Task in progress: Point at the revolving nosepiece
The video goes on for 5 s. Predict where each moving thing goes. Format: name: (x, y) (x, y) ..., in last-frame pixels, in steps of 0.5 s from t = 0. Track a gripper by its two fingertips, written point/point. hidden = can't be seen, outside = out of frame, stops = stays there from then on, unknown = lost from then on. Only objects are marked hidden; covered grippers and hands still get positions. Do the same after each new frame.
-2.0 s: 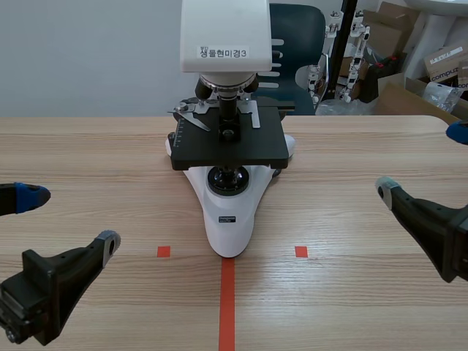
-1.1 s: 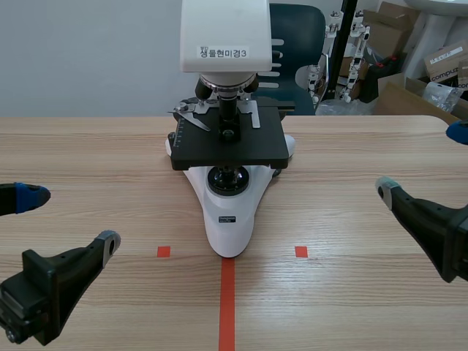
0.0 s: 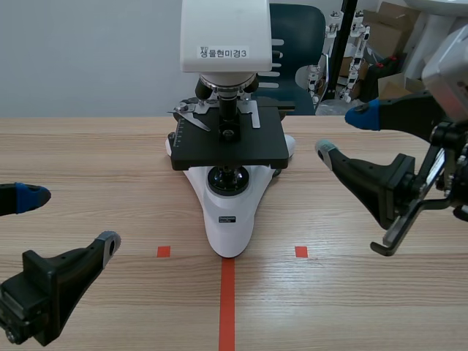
robot's right gripper: (333, 147)/(360, 116) (338, 142)/(341, 139) (330, 121)/(330, 120) (338, 130)/(339, 129) (325, 106)/(326, 105) (315, 98)/(316, 98) (313, 95)/(313, 94) (302, 100)/(303, 100) (302, 100)/(303, 100) (301, 102)/(302, 102) (300, 106)/(300, 105)

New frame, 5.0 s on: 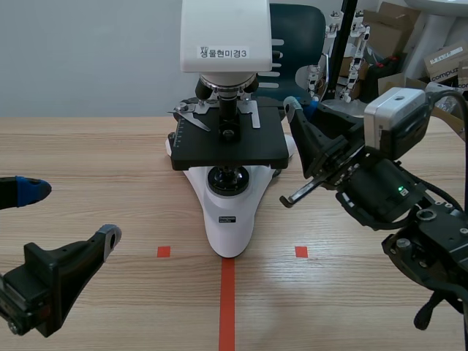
robot's right gripper: (300, 106)/(300, 105) (300, 106)/(300, 105) (300, 106)/(300, 105) (300, 106)/(300, 105) (300, 106)/(300, 105) (300, 106)/(300, 105) (301, 102)/(301, 102) (312, 139)/(339, 117) (345, 177)/(380, 141) (385, 192)/(442, 158) (353, 188)/(414, 143)

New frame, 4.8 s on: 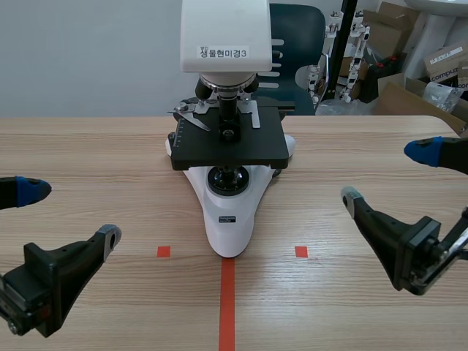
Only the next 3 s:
robot's right gripper: (361, 194)/(421, 152) (330, 223)/(386, 163) (332, 241)/(388, 175) (346, 217)/(412, 160) (349, 218)/(415, 162) stops

